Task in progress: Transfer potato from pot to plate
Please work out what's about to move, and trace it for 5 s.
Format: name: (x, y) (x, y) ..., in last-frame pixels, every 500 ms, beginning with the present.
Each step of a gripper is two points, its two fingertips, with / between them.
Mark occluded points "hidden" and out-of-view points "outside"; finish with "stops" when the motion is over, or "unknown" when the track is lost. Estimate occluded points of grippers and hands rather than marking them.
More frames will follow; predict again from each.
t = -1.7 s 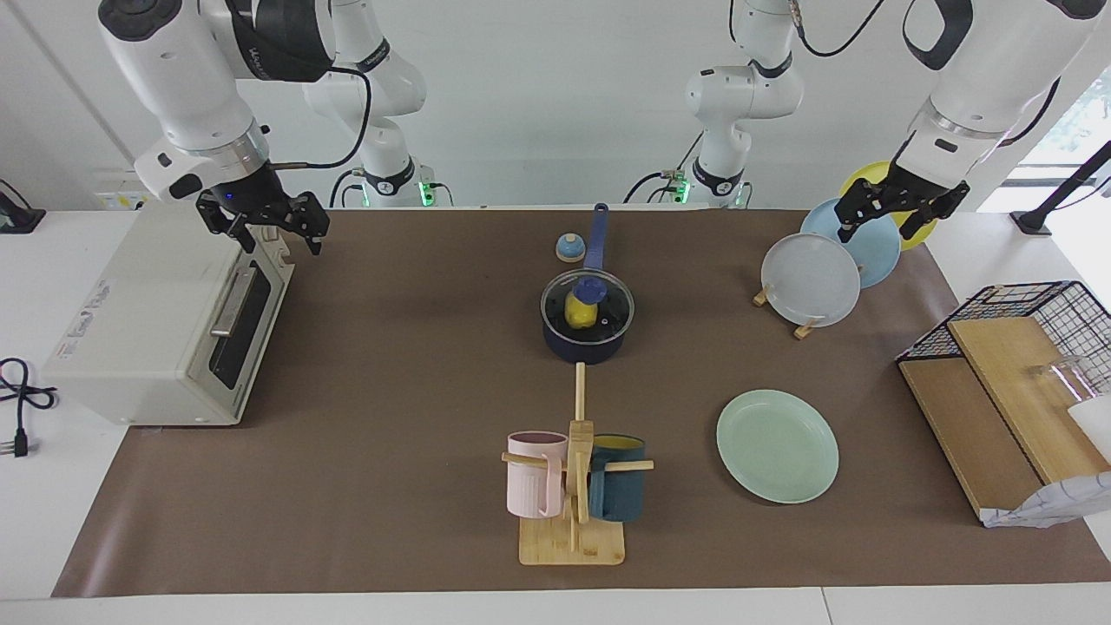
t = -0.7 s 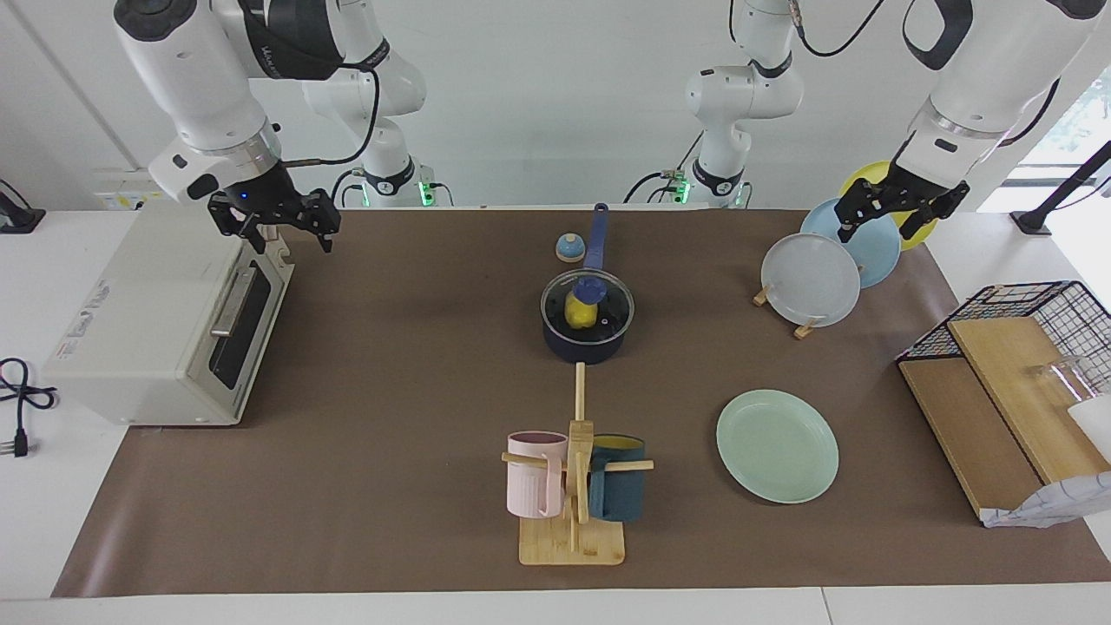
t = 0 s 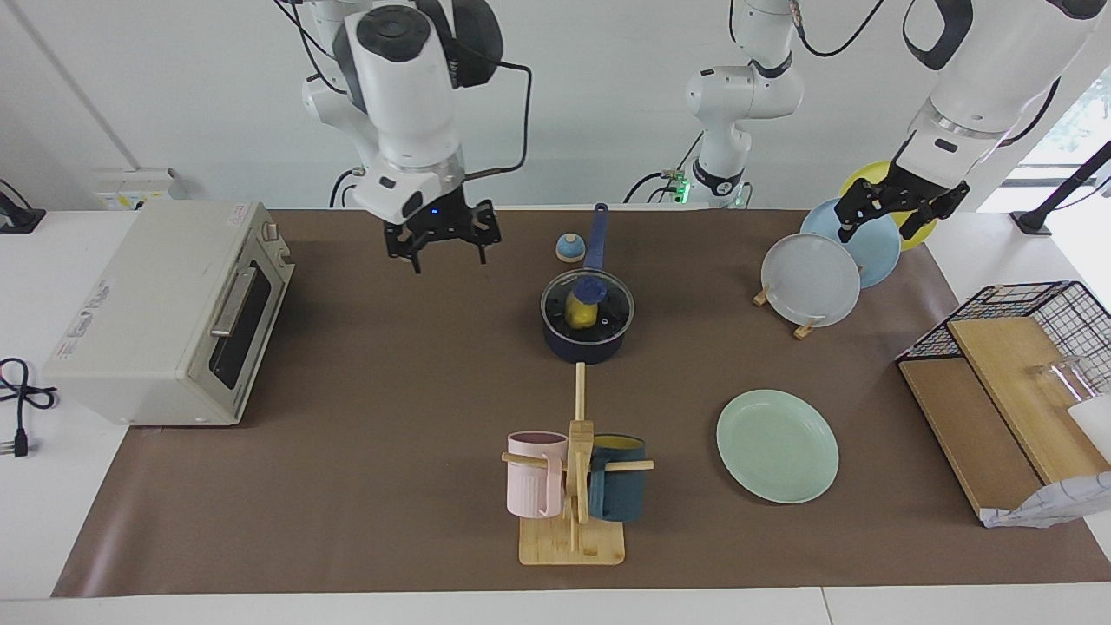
glass lid with blue knob: (587, 306) (587, 306) (587, 306) (586, 306) (582, 307) (537, 327) (441, 353) (352, 375) (349, 368) (337, 368) (339, 368)
robot's left gripper: (847, 239)/(905, 235) (847, 239)/(905, 235) (846, 239)/(904, 235) (848, 237)/(905, 233) (849, 237)/(906, 233) (849, 237)/(906, 233) (772, 251)/(826, 242) (616, 277)/(667, 272) (575, 314)/(621, 309) (566, 317)/(610, 311) (558, 321)/(601, 313)
robot's right gripper: (424, 269)/(483, 261) (556, 290)/(606, 283) (562, 301)/(610, 294) (563, 299)/(609, 291) (570, 299)/(602, 294) (518, 318)/(554, 311) (359, 354)/(397, 342) (332, 371)/(366, 359) (329, 364)/(363, 351) (318, 365)/(351, 354) (287, 345)/(342, 329)

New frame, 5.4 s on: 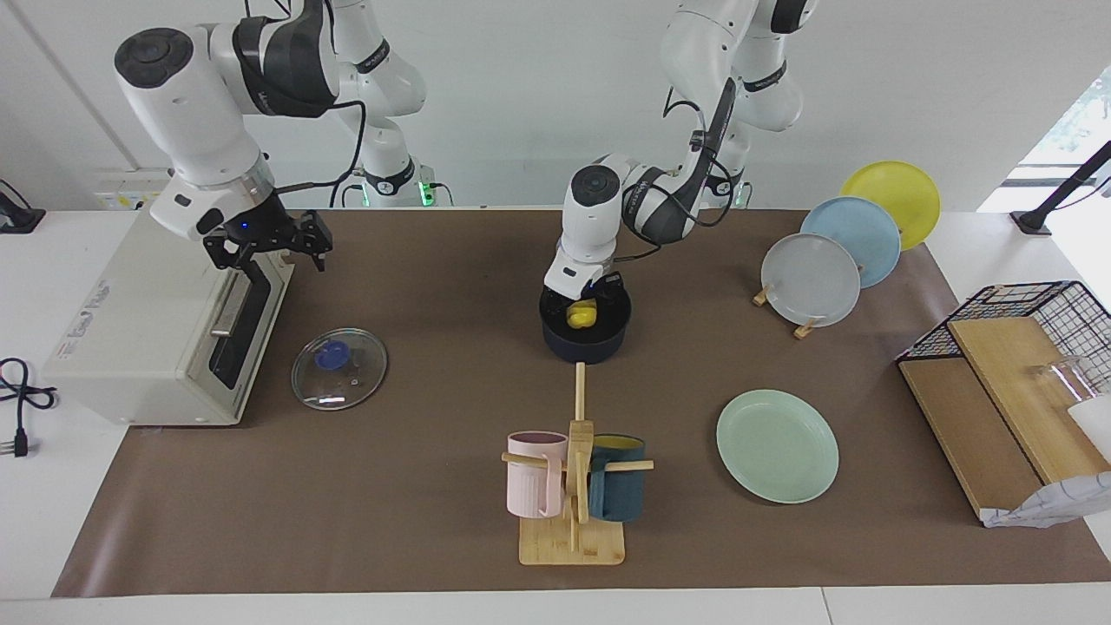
yellow potato: (581, 309) (577, 310) (583, 307) (672, 287) (788, 351) (780, 411) (771, 422) stops
robot's left gripper: (557, 320)/(600, 313) (556, 316)/(591, 311) (562, 315)/(590, 310) (637, 281)/(670, 274) (794, 348)/(828, 344) (766, 424)/(798, 422) (760, 427)/(794, 426) (808, 379)/(862, 375) (841, 238)/(898, 235) (819, 239)/(874, 236) (826, 243)/(881, 239)
robot's right gripper: (259, 282)/(320, 271) (260, 253)/(322, 246) (264, 253)/(326, 246) (254, 253)/(317, 248) stops

